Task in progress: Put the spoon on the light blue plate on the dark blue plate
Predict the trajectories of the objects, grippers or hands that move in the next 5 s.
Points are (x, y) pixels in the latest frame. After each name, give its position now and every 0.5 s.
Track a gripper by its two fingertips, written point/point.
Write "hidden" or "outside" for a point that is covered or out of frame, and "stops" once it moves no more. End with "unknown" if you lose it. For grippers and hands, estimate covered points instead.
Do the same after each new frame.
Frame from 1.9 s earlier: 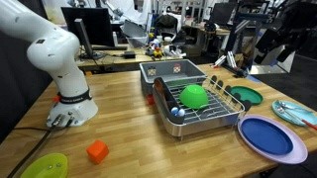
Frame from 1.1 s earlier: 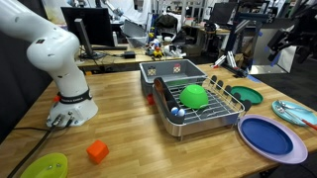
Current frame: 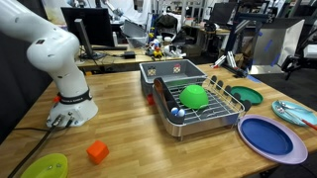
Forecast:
gripper: (315, 82)/(287, 79) (315, 95)/(288, 91) (305, 109)/(281, 103) (303, 109)/(280, 103) (306, 111)/(282, 105) (305, 119)/(281, 112) (302, 118)/(279, 111) (301, 116)/(280, 111) (299, 118)/(282, 114) (301, 122)/(284, 118) (302, 125)/(286, 120)

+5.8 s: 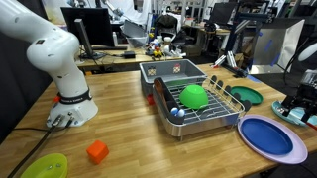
metal spoon: (287, 115) (287, 115) (287, 115) (287, 115) (287, 115) (287, 115) (287, 115) (287, 115) (287, 114) (285, 107) (282, 99)
gripper: (303, 121)/(286, 117) (304, 122)/(287, 118) (302, 123)/(288, 119) (301, 123)/(287, 120) (297, 123)/(289, 121) (295, 122)/(290, 120) (296, 127)/(287, 125) (293, 126)/(289, 125) (293, 126)/(289, 124) (292, 116)/(288, 115) (289, 109)/(285, 108)

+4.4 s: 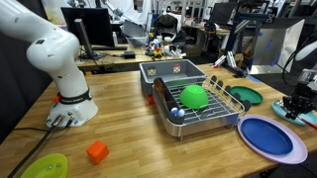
metal spoon: (286, 109) (282, 99) (282, 101) (285, 105) (287, 107) (290, 115) (293, 127) (286, 128) (284, 133) (280, 133) (278, 135)
gripper: (292, 119)/(288, 118) (289, 109)/(285, 108) (296, 113)/(293, 113) (306, 119)/(306, 120) (307, 119)/(306, 120) (314, 127)/(315, 129) (315, 133)/outside (301, 131)/(305, 134) (298, 136)/(302, 140) (293, 137)/(296, 140) (292, 138)/(295, 142)

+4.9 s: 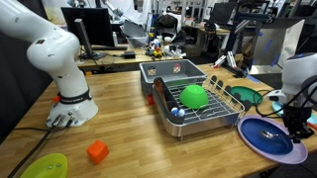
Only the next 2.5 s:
gripper: (292, 138)/(295, 141) (291, 138)/(294, 141) (287, 133)/(298, 143) (287, 130)/(302, 143) (284, 128)/(297, 142) (287, 126)/(301, 142)

